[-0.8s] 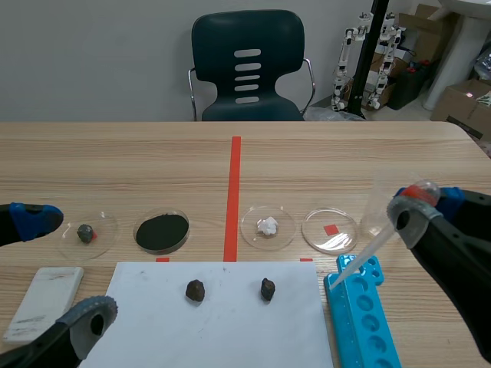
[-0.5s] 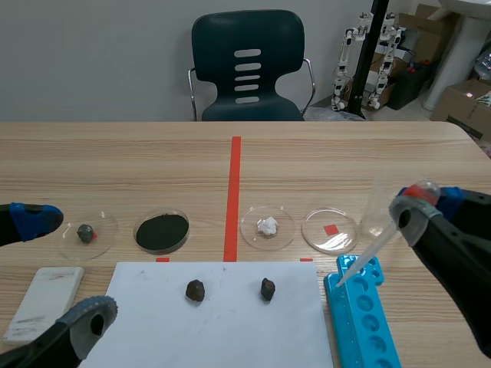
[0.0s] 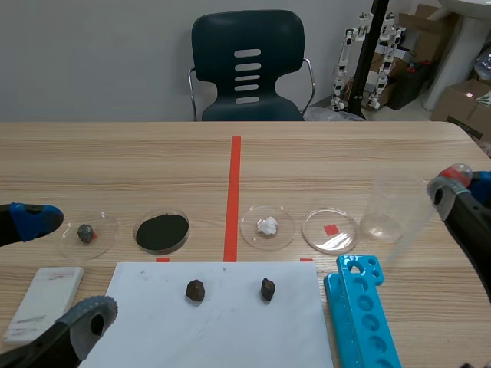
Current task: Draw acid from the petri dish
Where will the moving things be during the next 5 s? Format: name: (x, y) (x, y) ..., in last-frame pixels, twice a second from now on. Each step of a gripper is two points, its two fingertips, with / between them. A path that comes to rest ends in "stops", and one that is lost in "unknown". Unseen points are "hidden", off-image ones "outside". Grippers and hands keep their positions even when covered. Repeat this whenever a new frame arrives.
clear plastic dropper with red band: (430, 209) (403, 178) (377, 147) (353, 146) (331, 192) (332, 191) (333, 196) stops
robot's right gripper: (445, 190)/(447, 188) (463, 143)/(465, 141) (419, 97)/(421, 96) (352, 126)/(354, 126) (334, 173)/(335, 172) (334, 170)/(335, 170) (336, 177)/(337, 177) stops

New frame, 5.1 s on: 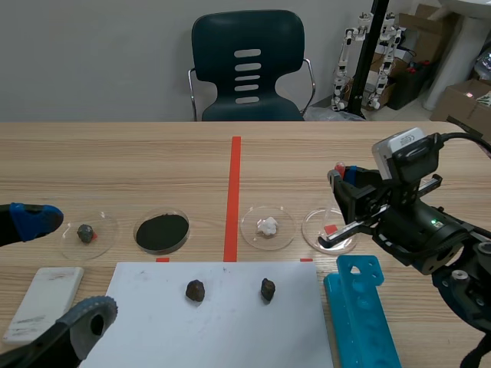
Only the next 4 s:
clear plastic dropper with red band: (332, 195) (332, 195) (340, 182) (360, 161) (405, 193) (431, 216) (437, 223) stops
robot's right gripper: (334, 177)/(338, 175) (334, 177)/(338, 175) (344, 158)/(349, 156) (355, 133)/(360, 130) (398, 166)/(404, 160) (447, 205)/(453, 198) stops

